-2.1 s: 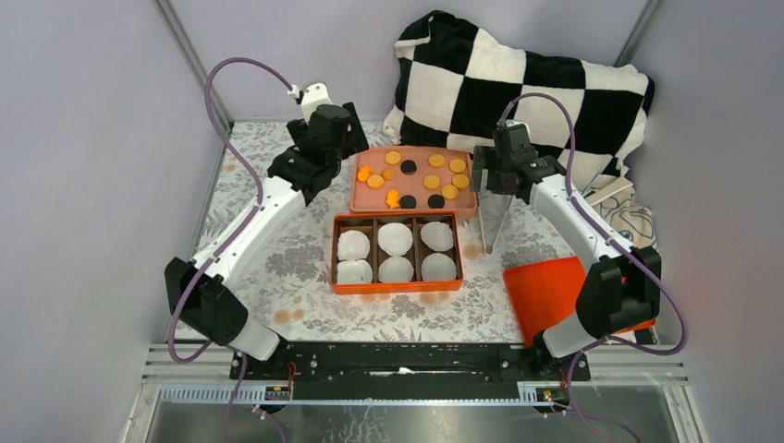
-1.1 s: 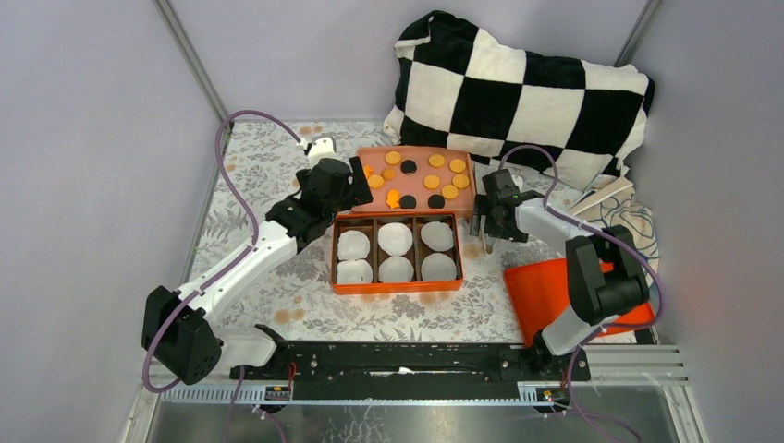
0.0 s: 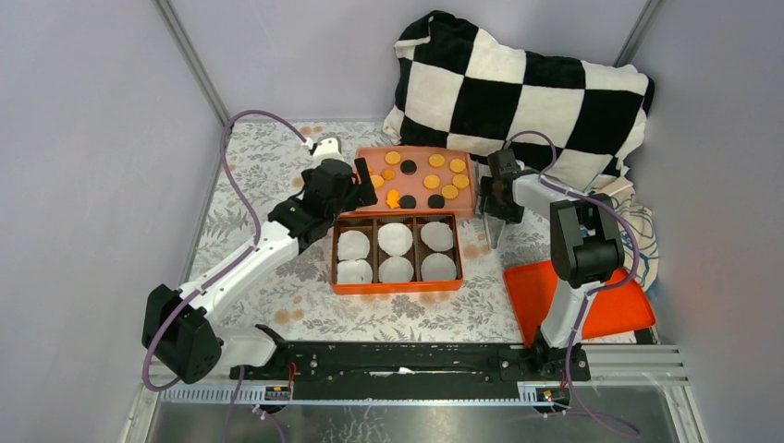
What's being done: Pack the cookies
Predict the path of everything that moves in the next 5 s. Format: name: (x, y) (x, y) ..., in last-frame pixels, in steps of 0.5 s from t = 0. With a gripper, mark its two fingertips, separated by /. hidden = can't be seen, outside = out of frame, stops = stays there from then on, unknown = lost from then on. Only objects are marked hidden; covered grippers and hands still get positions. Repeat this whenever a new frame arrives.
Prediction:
metal tongs: (494, 209) (495, 209) (497, 213) (505, 179) (498, 179) (457, 182) (444, 192) (442, 197) (435, 201) (405, 211) (375, 245)
round yellow cookie: (431, 181) (431, 181) (431, 181) (431, 181) (431, 181) (431, 181) (431, 181) (431, 181) hidden (385, 197) (351, 235)
robot's left gripper: (337, 193)/(371, 186) (339, 194)/(373, 188) (341, 195)/(375, 189) (346, 187)/(380, 182) (348, 186)/(382, 180) (343, 183)/(377, 176) (340, 182)/(374, 175) (340, 183)/(374, 175) (334, 184)/(369, 176) (297, 166)/(330, 148) (289, 173)/(322, 154)
robot's right gripper: (482, 217)/(506, 222) (487, 220)/(502, 223) (494, 228)/(502, 229) (498, 190)/(512, 192) (491, 196)/(502, 197) (452, 195)/(463, 194) (441, 199)/(456, 198) (444, 215)/(458, 213) (441, 206)/(454, 203) (404, 221)/(417, 216) (377, 256)/(388, 248)

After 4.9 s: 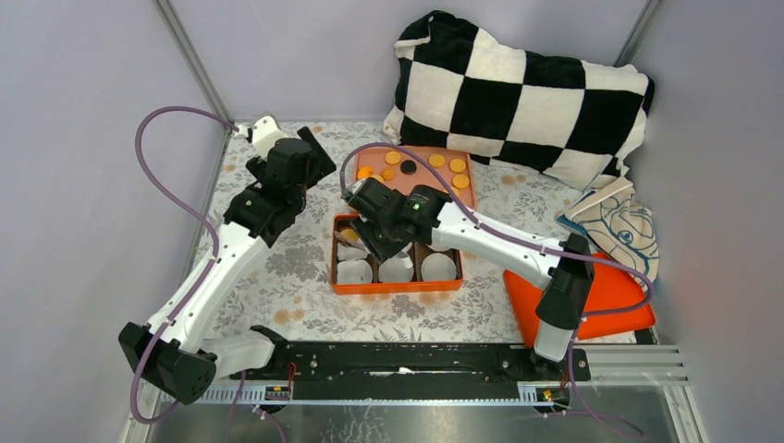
metal tongs: (375, 245) (376, 246) (376, 240) (385, 206) (401, 196) (403, 211) (398, 200) (390, 196) (392, 198) (411, 200) (413, 253)
round yellow cookie: (375, 181) (375, 181) (375, 181) hidden (375, 181) (375, 181) (375, 181) hidden hidden (391, 182) (394, 241)
robot's left gripper: (289, 173)/(322, 153) (290, 178)/(323, 159) (291, 178)/(324, 160) (296, 175)/(329, 157) (297, 176)/(330, 159) (298, 178)/(331, 161) (300, 178)/(333, 162) (300, 180)/(333, 163) (301, 180)/(334, 164) (306, 181)/(339, 165) (312, 184)/(344, 169)
robot's right gripper: (377, 256)/(388, 247) (378, 257)/(389, 248) (377, 258)/(389, 249) (391, 214)/(404, 206) (403, 211)/(419, 203) (404, 222)/(409, 220) (400, 215)/(411, 210) (388, 210)/(402, 204) (390, 209)/(400, 205) (414, 203)/(425, 198) (416, 265)/(427, 259)

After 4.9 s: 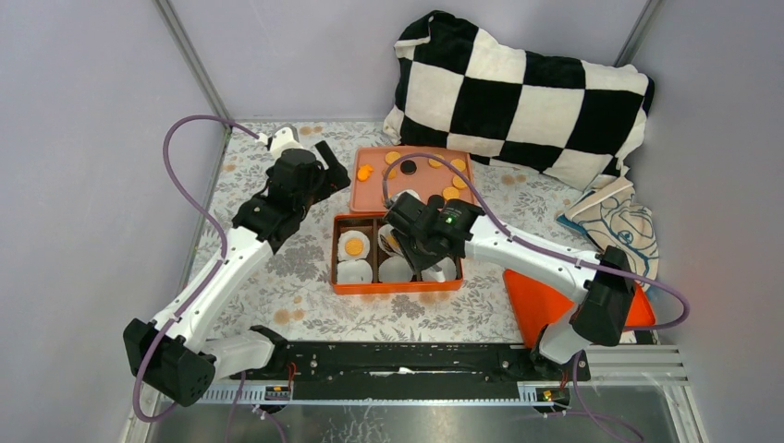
metal tongs: (413, 253) (412, 255) (414, 227) (425, 189) (426, 185) (426, 187) (429, 186) (431, 185) (430, 199) (451, 255) (451, 262)
round yellow cookie: (436, 160) (436, 160) (436, 160) hidden hidden hidden hidden (420, 152) (417, 166) (432, 225) hidden
robot's left gripper: (311, 184)/(343, 169) (312, 184)/(344, 169) (316, 182)/(348, 168) (316, 182)/(348, 167) (316, 183)/(348, 169) (318, 184)/(350, 170) (318, 184)/(350, 170) (320, 184)/(352, 171) (321, 185)/(353, 171) (330, 186)/(361, 174) (332, 186)/(364, 175)
robot's right gripper: (415, 265)/(425, 259) (413, 265)/(429, 256) (406, 232)/(423, 223) (425, 193)/(441, 188) (418, 197)/(434, 192) (421, 205)/(443, 200) (424, 202)/(434, 201) (429, 198)/(439, 195) (431, 213)/(442, 210) (450, 277)/(462, 272) (457, 286)/(470, 281)

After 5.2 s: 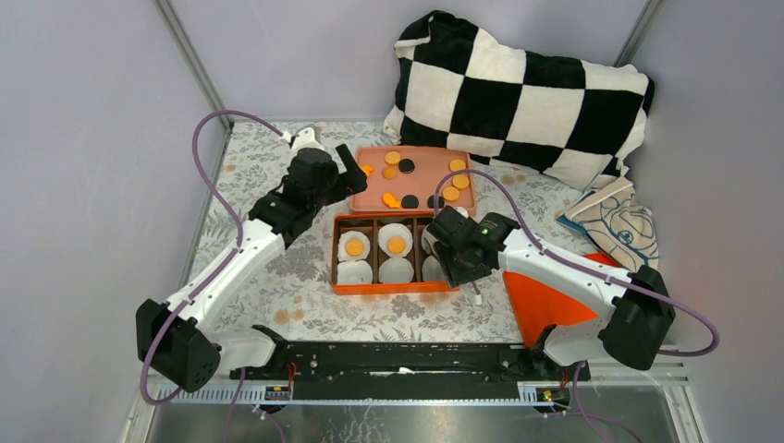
metal tongs: (451, 263) (451, 242) (456, 232) (461, 228) (459, 214) (463, 219) (473, 229) (473, 229) (476, 231) (474, 215) (468, 198)
round yellow cookie: hidden (435, 219) (442, 231) stops
robot's left gripper: (332, 186)/(364, 174) (332, 183)/(364, 172) (333, 183)/(365, 172) (335, 183)/(367, 173) (333, 183)/(366, 173) (333, 183)/(365, 173) (332, 183)/(364, 172) (335, 184)/(367, 174) (337, 187)/(369, 178) (344, 188)/(376, 179) (361, 180)/(393, 172)
robot's right gripper: (453, 284)/(470, 278) (450, 260)/(465, 256) (450, 253)/(462, 250) (461, 243)/(475, 240) (454, 229)/(469, 227) (451, 232)/(470, 229) (451, 226)/(477, 223) (471, 250)/(497, 248) (475, 249)/(483, 249) (473, 230)/(483, 230) (464, 219)/(473, 218)

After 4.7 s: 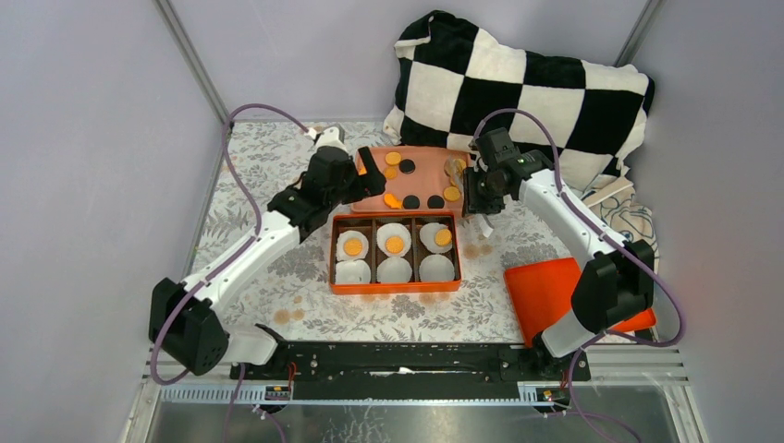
metal tongs: (470, 199) (466, 197) (473, 205) (473, 221) (446, 207) (439, 190) (432, 193) (426, 202) (427, 197) (402, 229) (382, 273)
round yellow cookie: (451, 193) (451, 193) (451, 193) (450, 198) (421, 182) (415, 177) (412, 176) (410, 175) hidden (377, 208) (357, 252)
robot's left gripper: (351, 186)/(383, 178) (360, 181)/(392, 173) (357, 181)/(389, 173) (358, 186)/(390, 179) (353, 185)/(385, 178) (350, 183)/(382, 175) (349, 186)/(381, 178) (347, 188)/(379, 180) (345, 188)/(377, 180) (304, 183)/(331, 163) (308, 184)/(333, 163)
robot's right gripper: (464, 215)/(474, 215) (462, 211)/(472, 211) (470, 224)/(481, 223) (471, 243)/(480, 242) (444, 226)/(452, 226) (436, 207)/(449, 206) (430, 209)/(444, 206) (427, 219)/(441, 214) (432, 215)/(443, 210) (409, 245)/(420, 237) (393, 296)/(401, 287)

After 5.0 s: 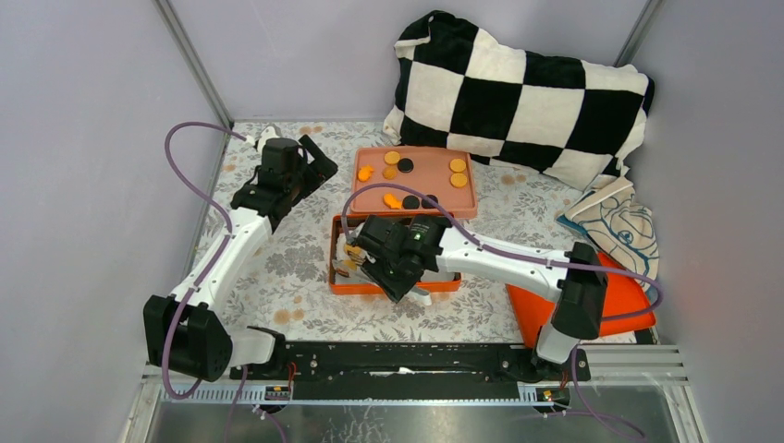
metal tongs: (381, 277) (377, 281) (378, 280) (395, 218) (418, 202) (417, 193) (423, 182) (417, 225) (414, 275) (415, 286) (414, 300)
round yellow cookie: (355, 256) (347, 268) (348, 275) stops
round black cookie: (404, 164) (404, 164) (404, 164) (404, 164) (404, 164) hidden hidden (381, 251) (387, 261) (390, 268) (391, 273)
robot's left gripper: (308, 185)/(333, 164) (308, 185)/(334, 165) (311, 182)/(337, 163) (311, 180)/(336, 161) (312, 181)/(338, 162) (314, 183)/(340, 164) (317, 183)/(342, 165) (318, 183)/(343, 165) (322, 184)/(348, 166) stops
robot's right gripper: (393, 297)/(401, 288) (389, 302)/(398, 291) (390, 299)/(400, 287) (398, 236)/(412, 227) (425, 212)/(438, 206) (419, 205)/(431, 201) (426, 204)/(436, 200) (420, 224)/(431, 218) (427, 299)/(436, 292) (424, 303)/(438, 291) (423, 292)/(440, 279)

